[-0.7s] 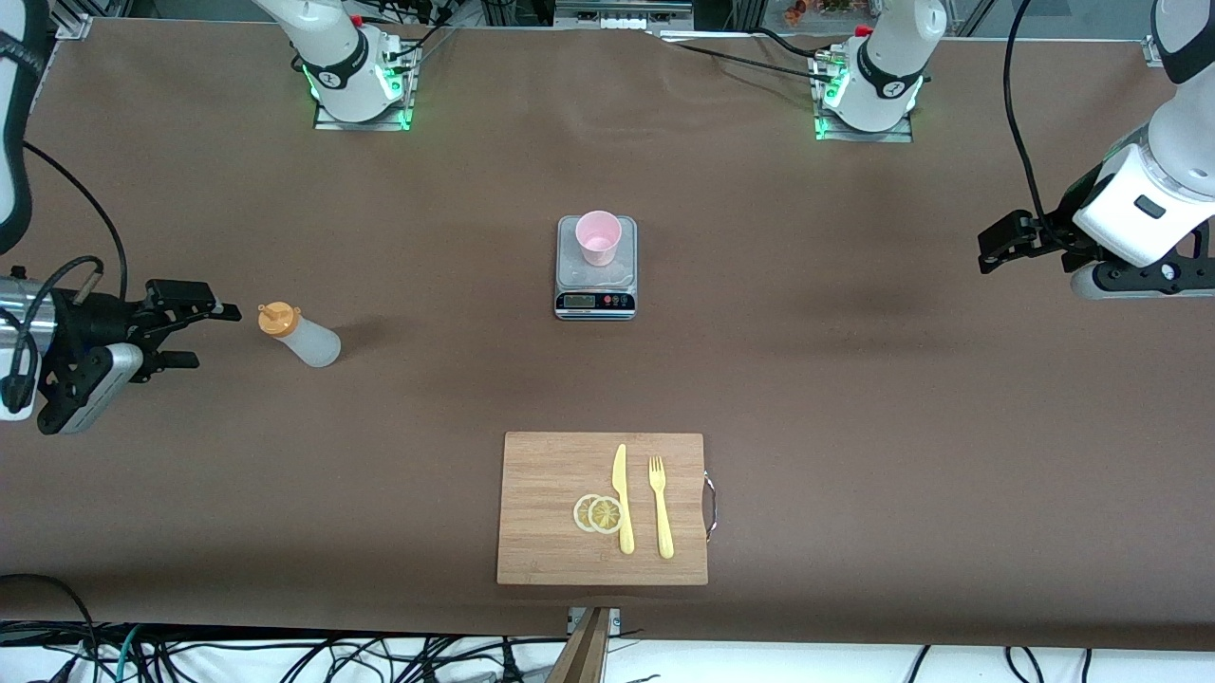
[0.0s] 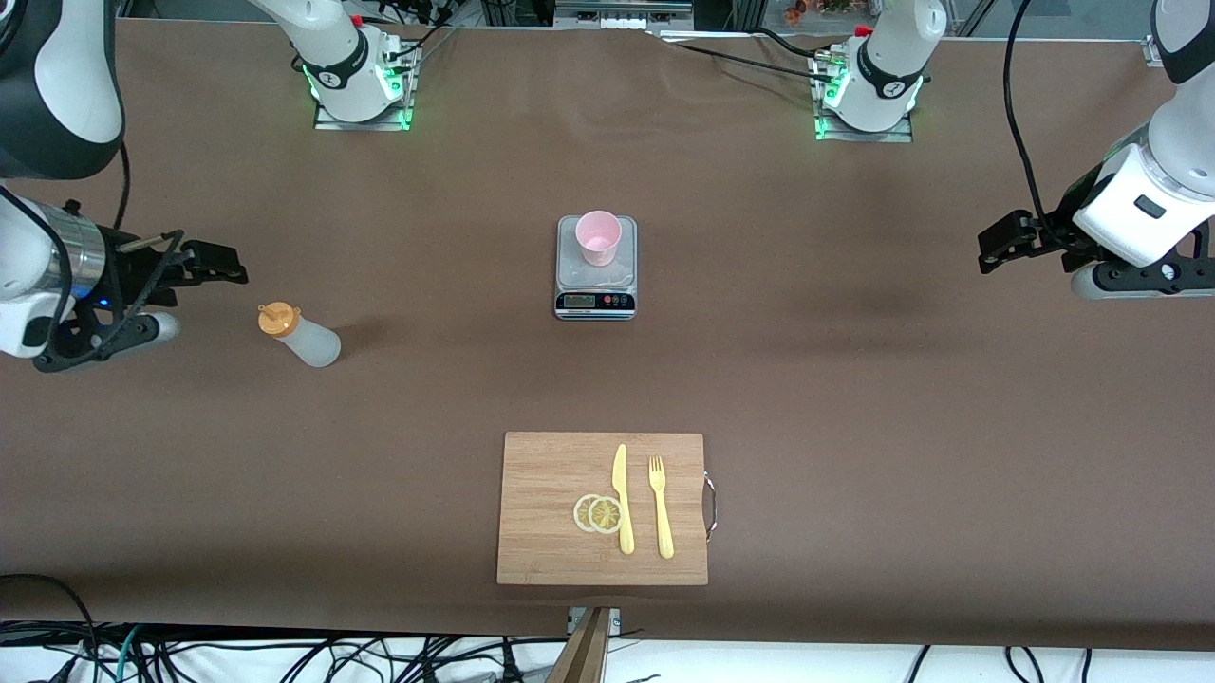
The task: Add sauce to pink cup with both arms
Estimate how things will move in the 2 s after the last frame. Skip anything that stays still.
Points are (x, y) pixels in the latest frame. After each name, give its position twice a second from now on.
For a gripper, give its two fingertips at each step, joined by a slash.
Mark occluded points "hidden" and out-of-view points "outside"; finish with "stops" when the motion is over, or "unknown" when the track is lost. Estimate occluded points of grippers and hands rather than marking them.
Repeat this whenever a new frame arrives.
robot's right gripper: (174, 297)/(239, 276) (97, 294)/(173, 280) (61, 263)/(141, 252) (71, 231)/(147, 233) (99, 234)/(173, 235)

